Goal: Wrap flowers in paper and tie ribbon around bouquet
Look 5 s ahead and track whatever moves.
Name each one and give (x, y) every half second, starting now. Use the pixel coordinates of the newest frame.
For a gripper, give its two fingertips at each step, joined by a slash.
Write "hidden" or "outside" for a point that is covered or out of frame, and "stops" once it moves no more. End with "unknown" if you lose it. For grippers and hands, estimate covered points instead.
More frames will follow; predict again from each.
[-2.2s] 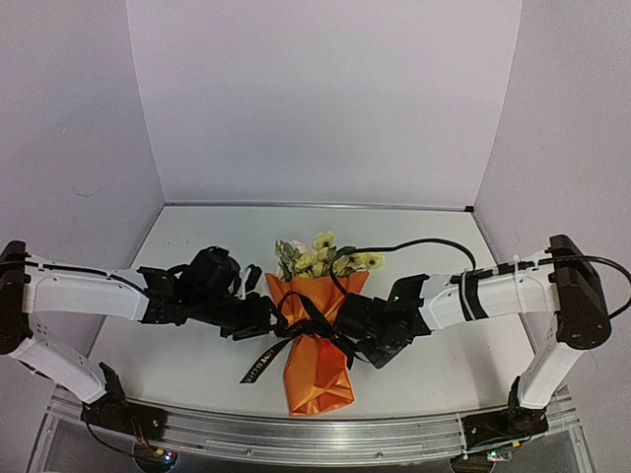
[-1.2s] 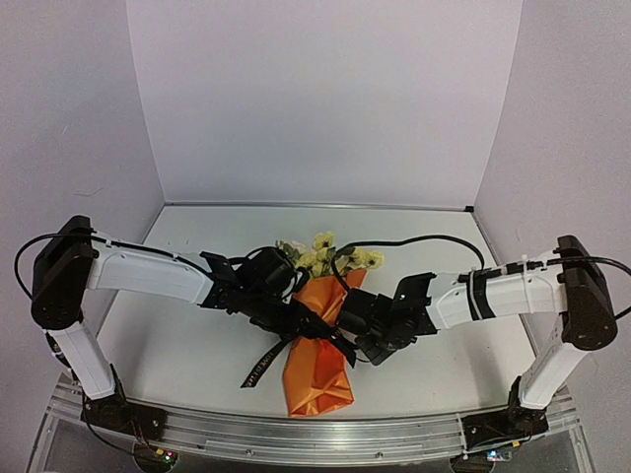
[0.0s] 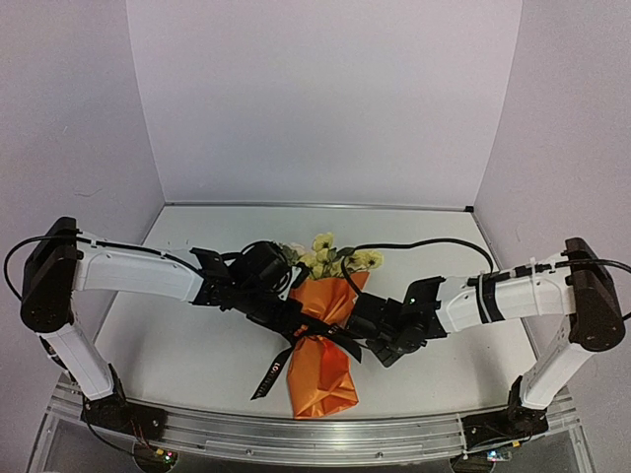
orange-wrapped flower bouquet: (322, 322) (321, 322) (322, 321) (323, 320) (321, 316) (318, 312) (316, 311) (315, 312) stops
black printed ribbon: (306, 342) (305, 343) (303, 341) (300, 338) (300, 334) (300, 328) (302, 326) (303, 328) (303, 330) (299, 330) (296, 329)
robot's left gripper: (299, 326)/(299, 326) (286, 335)/(287, 335) (270, 337)/(271, 337) (253, 329)/(253, 329) (245, 320)/(245, 320) (240, 313)/(240, 313) (237, 309)/(237, 309) (241, 317)/(241, 317) (239, 309)/(239, 309) (238, 302)/(239, 302) (236, 300)/(237, 300)
robot's right gripper: (390, 339)/(390, 339) (398, 340)/(398, 340) (404, 340)/(404, 340) (409, 342)/(409, 342) (403, 340)/(404, 340) (399, 338)/(399, 338) (392, 343)/(393, 343) (386, 360)/(401, 352) (386, 324)/(408, 315) (365, 334)/(384, 325) (349, 361)/(369, 347)

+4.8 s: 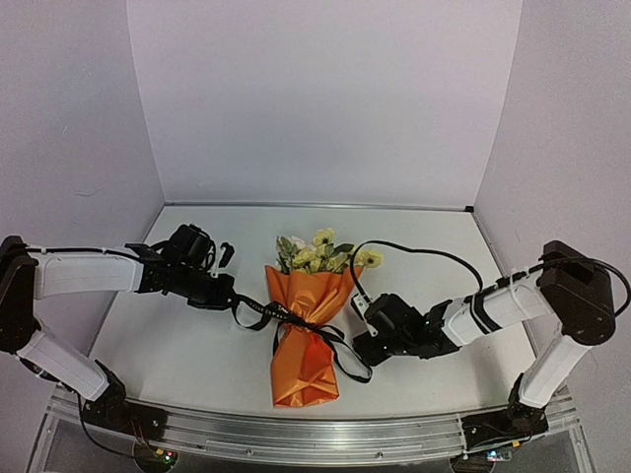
robot's left gripper: (237, 302)/(237, 302) (236, 300)/(237, 300) (234, 296)/(238, 296) (220, 287)/(237, 285) (223, 291)/(239, 288) (235, 304)/(247, 301) (261, 331)/(273, 332) (273, 329)/(282, 331) (274, 325)/(274, 325) (271, 326)/(272, 327) (281, 311)/(296, 315)
robot's right gripper: (354, 348)/(374, 337) (353, 353)/(376, 337) (360, 347)/(382, 325) (353, 350)/(370, 326) (334, 341)/(349, 318) (331, 328)/(337, 318) (332, 324)/(333, 323) (335, 327)/(335, 327) (347, 320)/(347, 320) (360, 318)/(360, 318) (350, 325)/(351, 324)

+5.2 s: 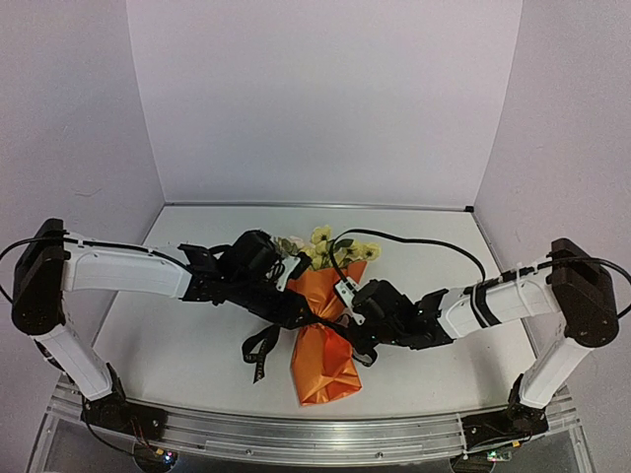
black printed ribbon: (305, 337) (305, 335) (309, 335) (313, 335) (317, 335) stops
robot's left gripper: (297, 315)/(313, 321) (304, 330)/(309, 332) (303, 331)/(303, 332) (300, 332)/(301, 332) (298, 333)/(299, 333) (298, 334)/(298, 334) (297, 333)/(298, 334) (297, 333)/(298, 334) (297, 333)/(298, 334) (287, 326)/(306, 332) (266, 298)/(291, 301)
robot's right gripper: (350, 325)/(351, 325) (352, 326)/(352, 325) (364, 321)/(364, 321) (372, 321)/(372, 321) (378, 320)/(379, 320) (388, 321)/(388, 321) (396, 319)/(397, 318) (406, 318)/(406, 318) (413, 317)/(414, 316) (409, 320)/(420, 315) (411, 321)/(431, 314)

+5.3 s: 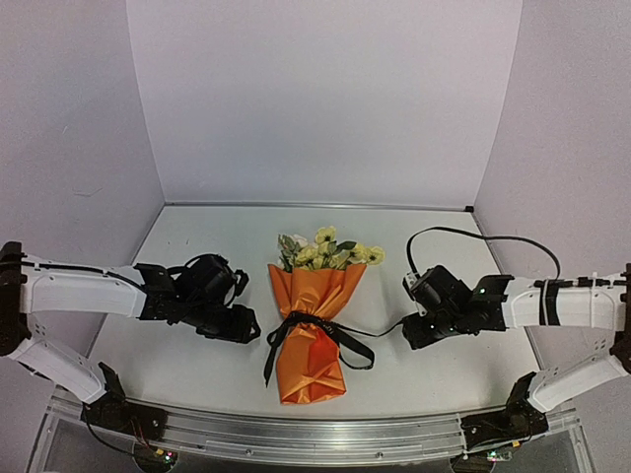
robot's left gripper: (237, 331)/(259, 333) (252, 336)/(273, 339) (265, 336)/(280, 338) (273, 334)/(273, 334) (269, 327)/(270, 327) (267, 328)/(267, 328) (262, 325)/(262, 325) (254, 325)/(255, 325) (243, 323)/(244, 323) stops
robot's right gripper: (405, 332)/(425, 324) (399, 337)/(420, 329) (396, 340)/(417, 332) (373, 344)/(395, 337) (366, 353)/(386, 347) (362, 358)/(378, 353) (374, 352)/(375, 352) (383, 345)/(384, 345) stops

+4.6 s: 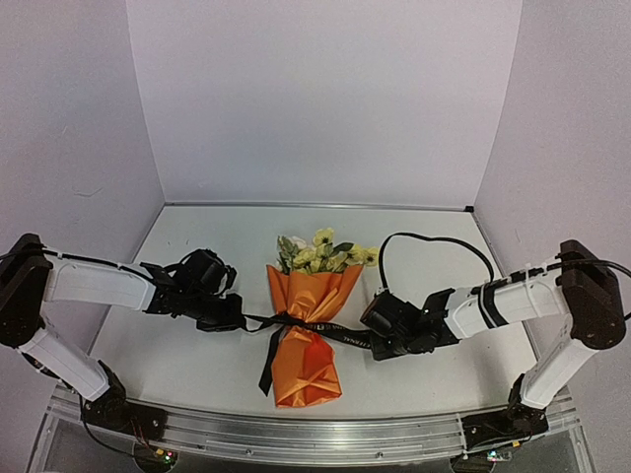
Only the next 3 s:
robot's left gripper: (242, 322)/(242, 322) (243, 320)/(244, 320) (238, 324)/(247, 323) (224, 303)/(251, 300) (209, 250)/(245, 241) (194, 232)/(233, 221) (194, 233)/(232, 222)
robot's right gripper: (385, 341)/(385, 341) (383, 346)/(384, 346) (379, 354)/(399, 351) (371, 342)/(408, 337) (415, 298)/(455, 296) (435, 297)/(475, 292) (437, 299)/(477, 294)

